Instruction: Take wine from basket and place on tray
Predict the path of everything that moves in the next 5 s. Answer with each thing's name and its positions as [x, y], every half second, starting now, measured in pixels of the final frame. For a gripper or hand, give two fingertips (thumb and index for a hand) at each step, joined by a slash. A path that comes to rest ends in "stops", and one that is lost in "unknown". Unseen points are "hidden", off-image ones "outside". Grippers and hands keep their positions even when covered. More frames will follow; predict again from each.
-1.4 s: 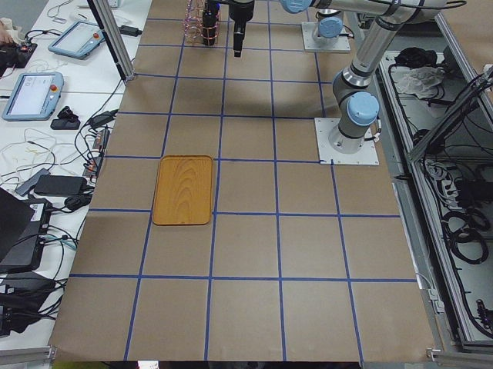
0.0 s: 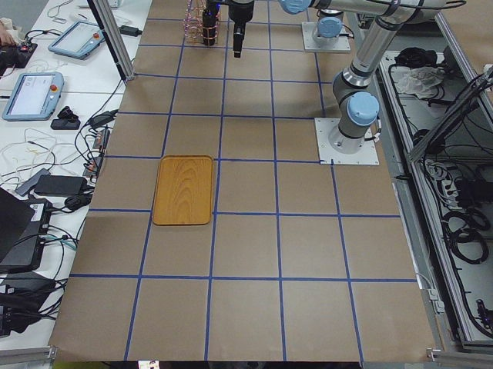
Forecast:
dark wine bottle: [212, 2] [222, 19] [231, 36] [240, 62] [245, 80] [243, 82] stops
robot's left gripper: [237, 57]/[240, 40] [237, 57]/[240, 40] [238, 57]/[240, 40] [238, 57]/[240, 40] [238, 57]/[240, 40] [238, 58]/[240, 40] [239, 58]/[241, 41] [244, 58]/[246, 42] [244, 62]/[248, 46] [245, 66]/[249, 51] [246, 68]/[249, 54]
robot's right gripper: outside outside [237, 11]/[238, 7] [248, 47]/[248, 42] [250, 62]/[250, 57] [247, 60]/[247, 49] [228, 29]/[230, 17] outside outside outside outside

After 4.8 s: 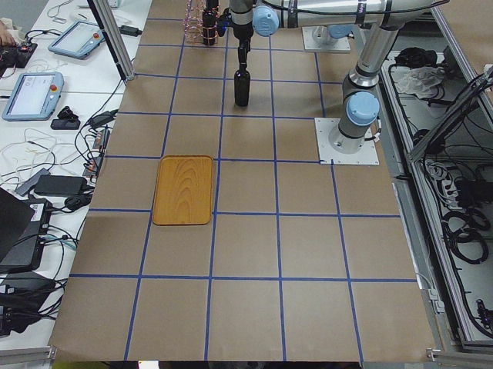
dark wine bottle: [242, 84] [242, 84] [242, 84] [242, 84] [242, 83] [240, 79] [232, 83] [218, 100] [209, 117] [201, 134] [193, 151]
human hand: [12, 38]/[14, 44] [12, 38]/[14, 44] [14, 37]/[19, 38] [15, 36]/[21, 33] [14, 37]/[19, 31] [14, 37]/[20, 32] [15, 37]/[21, 33] [15, 36]/[21, 32] [15, 38]/[20, 35] [14, 40]/[19, 39] [12, 43]/[17, 43]
robot's left gripper: [245, 67]/[248, 52] [245, 70]/[247, 55] [244, 71]/[245, 56] [241, 72]/[241, 59] [243, 70]/[243, 65] [243, 67]/[244, 62] [237, 64]/[238, 58] [215, 88]/[215, 81] [197, 118]/[198, 111] [187, 135]/[187, 127] [188, 141]/[189, 134]

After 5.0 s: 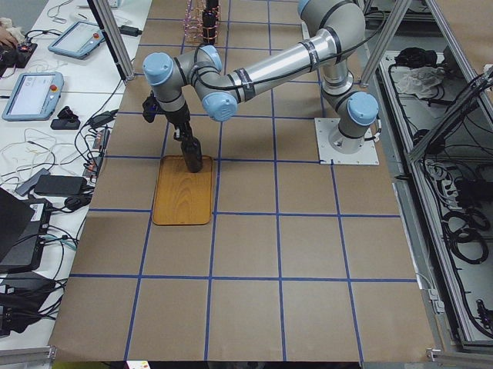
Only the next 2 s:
robot's left gripper: [188, 141]/[190, 134] [190, 142]/[192, 123] [197, 101]/[201, 82] [218, 65]/[222, 49] [224, 53]/[230, 39]

